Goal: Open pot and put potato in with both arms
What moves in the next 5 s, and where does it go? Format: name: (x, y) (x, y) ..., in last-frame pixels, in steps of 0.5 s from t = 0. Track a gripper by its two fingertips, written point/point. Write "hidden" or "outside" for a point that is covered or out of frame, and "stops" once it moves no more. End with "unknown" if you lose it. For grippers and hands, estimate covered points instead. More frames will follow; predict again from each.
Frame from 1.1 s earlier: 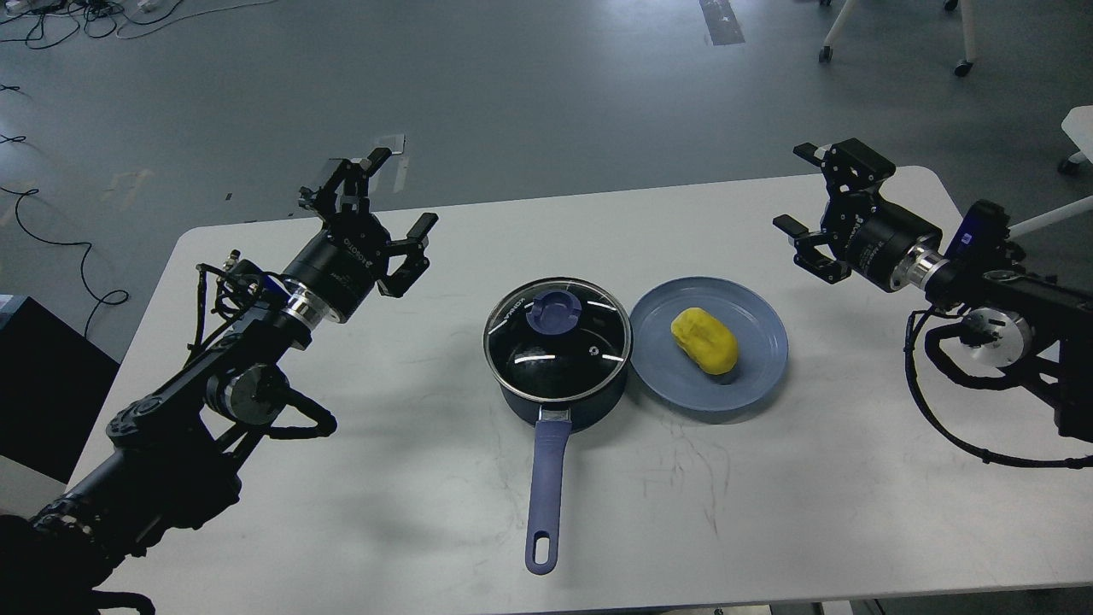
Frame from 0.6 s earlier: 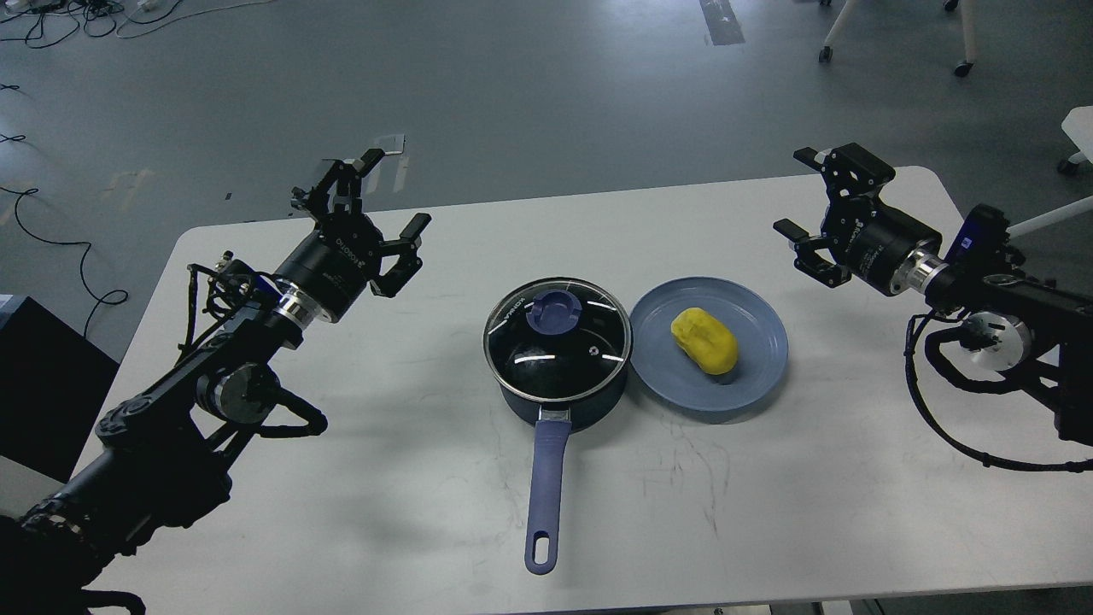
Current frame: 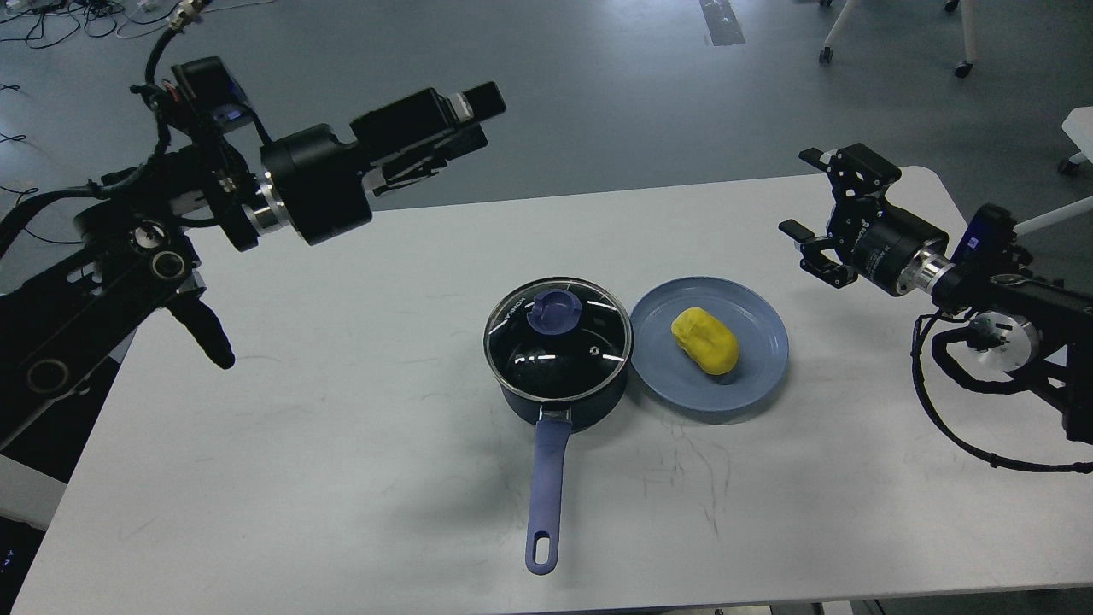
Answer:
glass lid with blue knob: (557, 340) (557, 340) (557, 340) (557, 340) (558, 338) (560, 337) (495, 308) (352, 358) (303, 391) (309, 400) (309, 400)
robot's left gripper: (501, 88)/(487, 123) (577, 297)/(536, 248) (580, 326)/(540, 277) (582, 334)/(542, 287) (586, 333)/(554, 294) (585, 328)/(564, 302) (501, 274)/(478, 246) (349, 341)/(321, 318) (322, 383)/(287, 364) (338, 342)/(287, 324) (281, 60)/(306, 132)
robot's right gripper: (809, 151)/(787, 217) (811, 149)/(789, 216) (810, 153)/(789, 219) (809, 153)/(788, 220) (808, 156)/(787, 222) (809, 156)/(788, 222) (809, 155)/(788, 221) (806, 158)/(785, 224) (806, 159)/(785, 225) (813, 155)/(792, 222) (775, 177)/(783, 234)

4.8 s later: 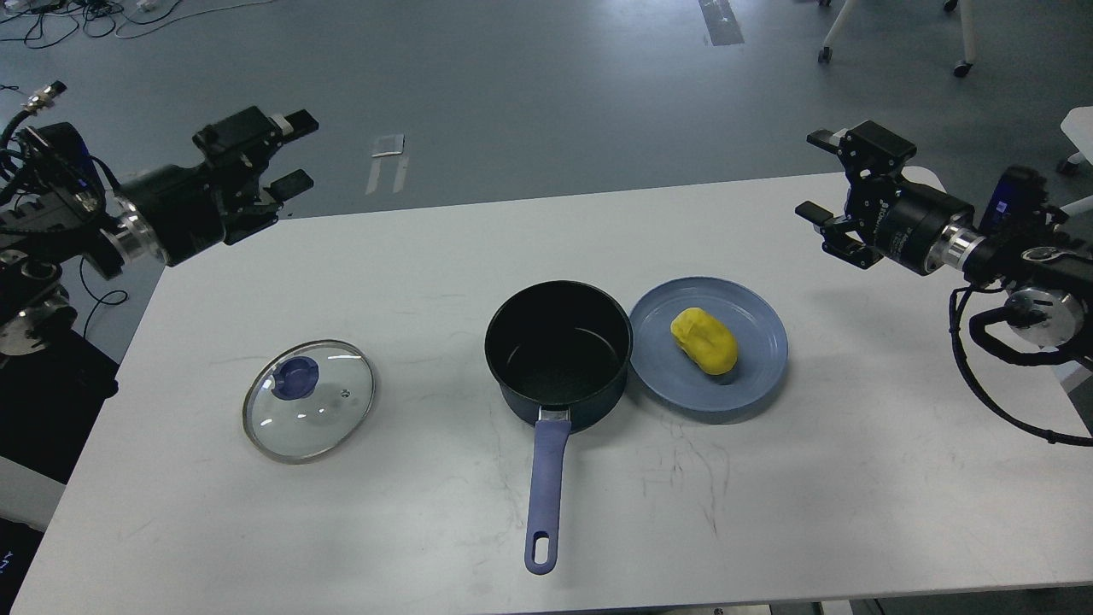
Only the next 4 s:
yellow potato: (704, 340) (704, 340) (704, 340) (705, 322) (707, 298) (653, 242) (573, 293) (530, 352) (577, 372)
robot's left gripper: (315, 126)/(308, 178) (265, 69)/(309, 142) (264, 58)/(312, 132) (262, 55)/(312, 129) (259, 54)/(309, 128) (262, 46)/(313, 122) (259, 44)/(311, 120) (258, 45)/(309, 122) (268, 56)/(318, 131)
robot's right gripper: (820, 131)/(803, 200) (741, 243)/(788, 257) (702, 326)/(748, 294) (685, 350)/(716, 326) (710, 340)/(717, 333) (639, 258)/(648, 252) (549, 331)/(581, 309) (539, 325)/(589, 298) (610, 9)/(649, 55)

